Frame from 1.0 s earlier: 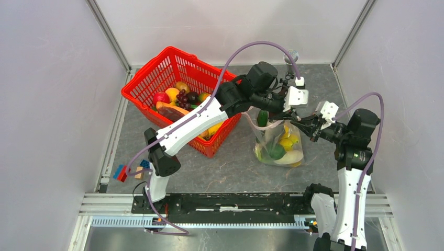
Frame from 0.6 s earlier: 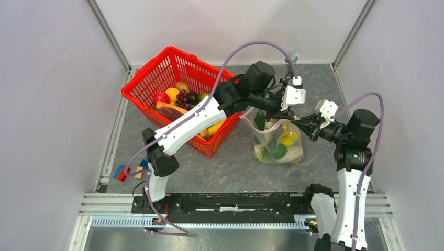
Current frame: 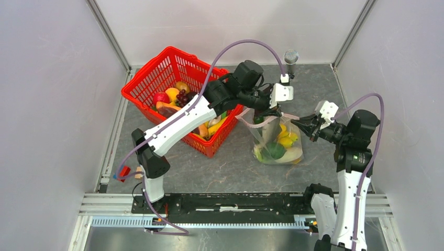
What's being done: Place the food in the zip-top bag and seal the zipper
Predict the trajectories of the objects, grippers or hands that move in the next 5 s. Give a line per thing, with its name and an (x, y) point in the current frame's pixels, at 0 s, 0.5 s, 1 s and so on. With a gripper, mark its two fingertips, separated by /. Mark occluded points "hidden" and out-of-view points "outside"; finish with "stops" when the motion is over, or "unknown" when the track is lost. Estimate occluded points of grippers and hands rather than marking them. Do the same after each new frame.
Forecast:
clear zip-top bag with toy food: (275, 137) (273, 137) (276, 141) (276, 141) (276, 141) (276, 140) (277, 138) (282, 135) (295, 130) (295, 120) (282, 147)
robot's left gripper: (281, 114)/(281, 114) (282, 117)/(282, 117) (284, 123)/(284, 123) (284, 123)/(284, 123) (280, 121)/(280, 121) (268, 119)/(268, 119) (256, 119)/(256, 119) (246, 120)/(246, 120) (237, 102)/(247, 124) (217, 91)/(234, 111) (215, 93)/(233, 112)
robot's right gripper: (292, 120)/(292, 120) (288, 126)/(298, 109) (288, 127)/(292, 117) (289, 123)/(289, 122) (292, 119)/(292, 119) (300, 114)/(300, 114) (306, 110)/(306, 110) (308, 110)/(308, 110) (318, 99)/(318, 99) (295, 119)/(300, 113) (295, 116)/(308, 104)

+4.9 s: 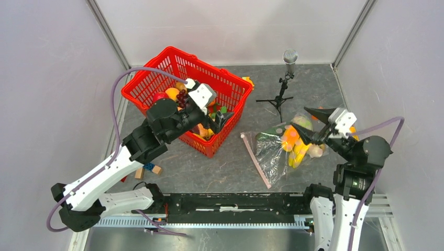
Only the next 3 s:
robot's left gripper: (216, 92)/(233, 111) (205, 99)/(224, 115) (184, 107)/(205, 115) (151, 110)/(175, 112) (141, 113)/(162, 107) (132, 115)/(153, 105) (134, 116)/(154, 107)
robot's right gripper: (292, 121)/(305, 107) (289, 131)/(301, 131) (290, 116)/(308, 111) (302, 107)/(322, 107) (303, 108)/(323, 109) (304, 109)/(325, 110) (306, 109)/(329, 111)

